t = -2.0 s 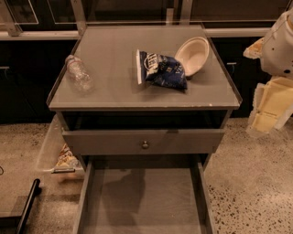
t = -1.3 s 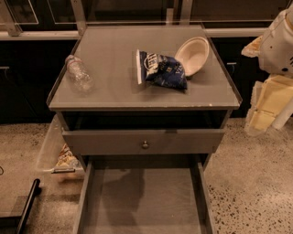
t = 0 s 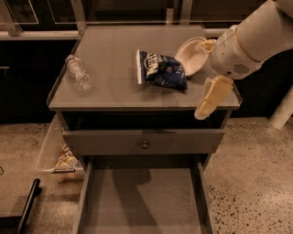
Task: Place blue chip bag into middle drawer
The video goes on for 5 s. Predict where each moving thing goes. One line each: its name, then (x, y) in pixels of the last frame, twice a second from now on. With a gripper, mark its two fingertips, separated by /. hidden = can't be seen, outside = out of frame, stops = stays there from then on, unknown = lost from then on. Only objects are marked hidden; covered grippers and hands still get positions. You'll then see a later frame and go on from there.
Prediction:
robot gripper with yellow fingers: (196, 47)/(199, 117) (194, 47)/(197, 117) (191, 48)/(190, 115) (189, 48)/(183, 113) (186, 48)/(177, 110) (182, 48)/(172, 107) (173, 48)/(167, 103) (171, 44)/(166, 99) (173, 43)/(169, 98) (175, 44)/(171, 98) (177, 43)/(172, 96)

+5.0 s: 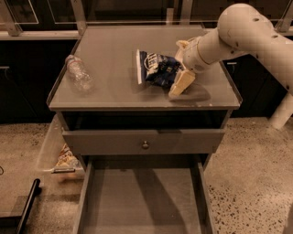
blue chip bag: (161, 70) (160, 69) (159, 68) (157, 68) (156, 67) (154, 63) (153, 58) (159, 68) (168, 88) (175, 104) (178, 112)
white paper bowl: (192, 56) (193, 56) (195, 58) (200, 60) (206, 63) (206, 62) (206, 62) (206, 62) hidden (206, 62) (206, 62)
robot gripper with yellow fingers: (177, 43)/(172, 96) (173, 52)/(169, 87) (172, 57)/(168, 81) (171, 58)/(167, 79) (169, 58)/(167, 76) (168, 52)/(166, 72) (168, 47)/(166, 69) (175, 55)/(174, 79) (185, 73)/(184, 98) (193, 90)/(192, 115) (195, 97)/(195, 122)

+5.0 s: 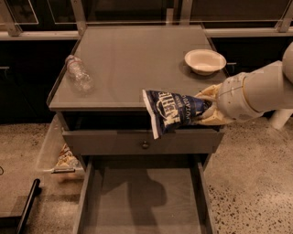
blue chip bag: (178, 112) (174, 129) (172, 154) (172, 167) (172, 171) (167, 176) (163, 182) (161, 185) (159, 187) (155, 186) (154, 187)
robot gripper with yellow fingers: (195, 97)/(195, 122) (189, 115)/(189, 138) (186, 140)/(185, 161) (186, 153)/(189, 173) (185, 158)/(188, 177) (179, 163)/(182, 182) (174, 170)/(175, 188) (172, 175)/(172, 192) (168, 179)/(168, 194) (164, 178)/(164, 194) (163, 178)/(163, 194)

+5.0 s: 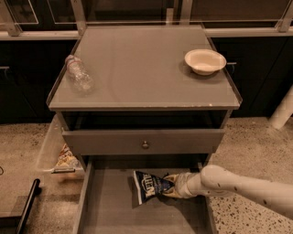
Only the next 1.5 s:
blue chip bag: (154, 187) (153, 193) stops
robot gripper with yellow fingers: (163, 178)/(163, 194) (163, 177)/(163, 200) (167, 168)/(166, 211) (176, 167)/(175, 218)

